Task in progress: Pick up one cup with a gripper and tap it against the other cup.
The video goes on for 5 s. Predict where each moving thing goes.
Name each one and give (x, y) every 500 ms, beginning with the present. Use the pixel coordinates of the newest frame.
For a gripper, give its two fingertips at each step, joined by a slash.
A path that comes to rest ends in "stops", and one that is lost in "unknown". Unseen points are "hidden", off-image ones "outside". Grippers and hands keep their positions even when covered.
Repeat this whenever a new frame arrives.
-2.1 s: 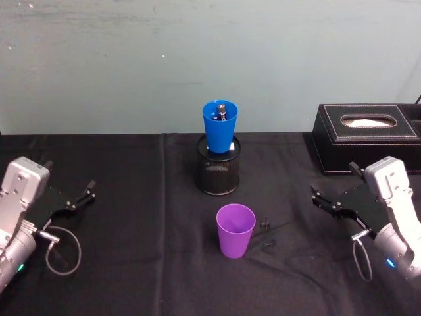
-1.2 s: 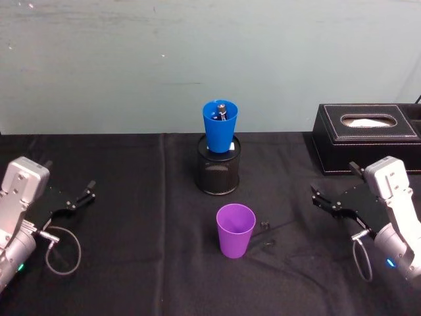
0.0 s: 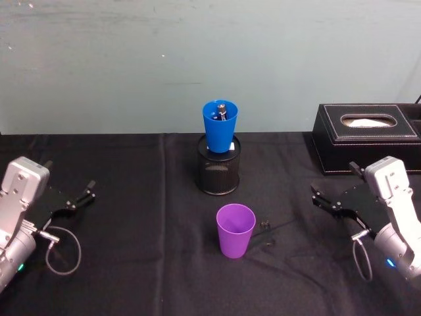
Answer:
purple plastic cup: (236, 230) (236, 230) (236, 230) (236, 230) (236, 229) (235, 229) (234, 228) (234, 228) (233, 229) (230, 213) (226, 189)
robot's right gripper: (314, 187)/(350, 167) (314, 186)/(350, 165) (289, 222)/(322, 197) (248, 255)/(276, 223) (229, 244)/(256, 214) (222, 233)/(249, 205) (215, 233)/(242, 205) (213, 235)/(240, 207) (215, 231)/(236, 209) (215, 220)/(234, 199) (206, 185)/(226, 164)

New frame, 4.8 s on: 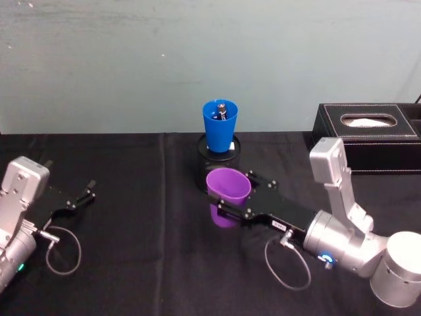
purple plastic cup: (228, 196) (223, 178) stops
robot's right gripper: (210, 196)/(230, 175) (205, 177)/(225, 156) stops

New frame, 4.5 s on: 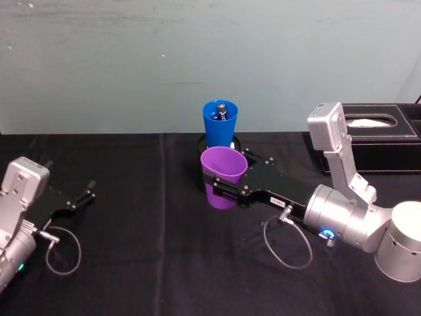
purple plastic cup: (224, 176) (224, 176) (224, 176) (224, 176) (224, 176) (222, 178) (226, 161) (223, 148) (222, 141) (223, 136) (225, 131)
robot's right gripper: (205, 176)/(225, 155) (205, 176)/(225, 155) (205, 176)/(225, 155) (205, 176)/(225, 155) (205, 176)/(225, 155) (204, 177)/(225, 158) (209, 158)/(231, 141) (207, 145)/(229, 129) (205, 134)/(227, 119) (207, 127)/(230, 113) (208, 124)/(231, 111)

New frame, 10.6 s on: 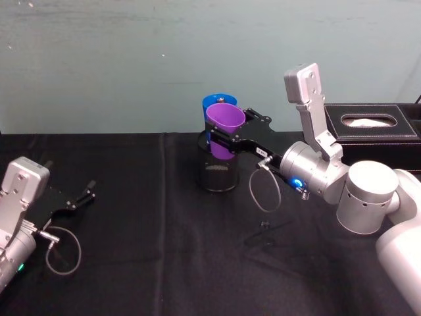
purple plastic cup: (225, 129) (226, 128) (220, 145) (215, 181) (232, 205) (237, 213) (234, 217) (232, 219) stops
robot's right gripper: (208, 125)/(231, 112) (208, 125)/(231, 112) (201, 142)/(223, 124) (195, 186)/(218, 164) (214, 205)/(239, 186) (220, 212)/(245, 195) (216, 216)/(240, 199) (214, 218)/(239, 202) (214, 217)/(238, 201) (210, 222)/(243, 199) (209, 214)/(244, 191)

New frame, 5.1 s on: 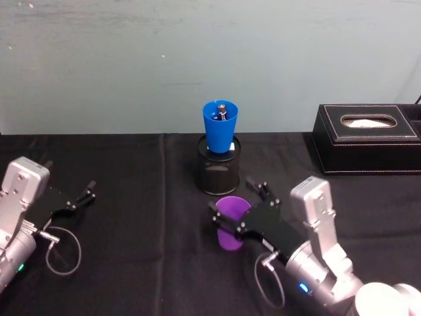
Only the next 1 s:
robot's right gripper: (211, 206)/(246, 182) (248, 174)/(290, 156) (284, 188)/(327, 178)

